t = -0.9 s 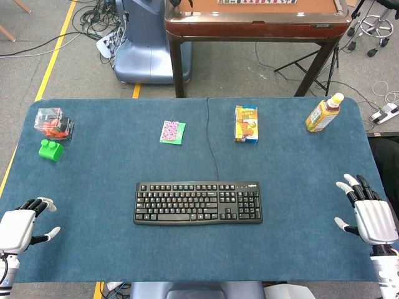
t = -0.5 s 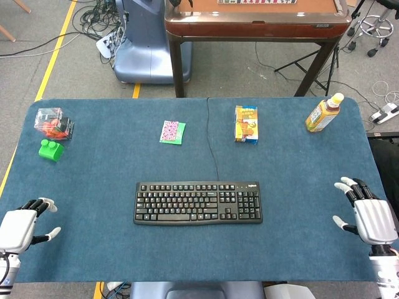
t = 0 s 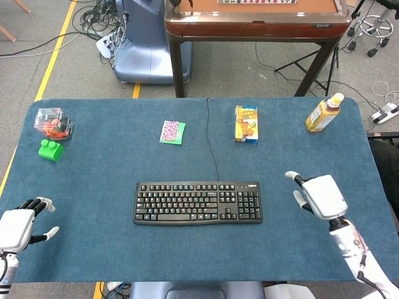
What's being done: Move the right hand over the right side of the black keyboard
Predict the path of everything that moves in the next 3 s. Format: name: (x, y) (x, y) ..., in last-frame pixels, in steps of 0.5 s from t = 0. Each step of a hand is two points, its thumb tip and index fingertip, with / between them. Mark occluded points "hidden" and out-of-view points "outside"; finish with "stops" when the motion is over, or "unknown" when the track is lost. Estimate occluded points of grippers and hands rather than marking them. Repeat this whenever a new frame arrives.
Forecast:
left robot hand: (59, 227)/(54, 209) (54, 227)/(49, 209) (53, 227)/(48, 210) (52, 228)/(47, 210) stops
right robot hand: (295, 192)/(286, 174) (248, 183)/(234, 168) (233, 188)/(220, 176) (224, 192)/(211, 180) (220, 193)/(208, 183) (218, 195)/(206, 184) (222, 192)/(208, 181)

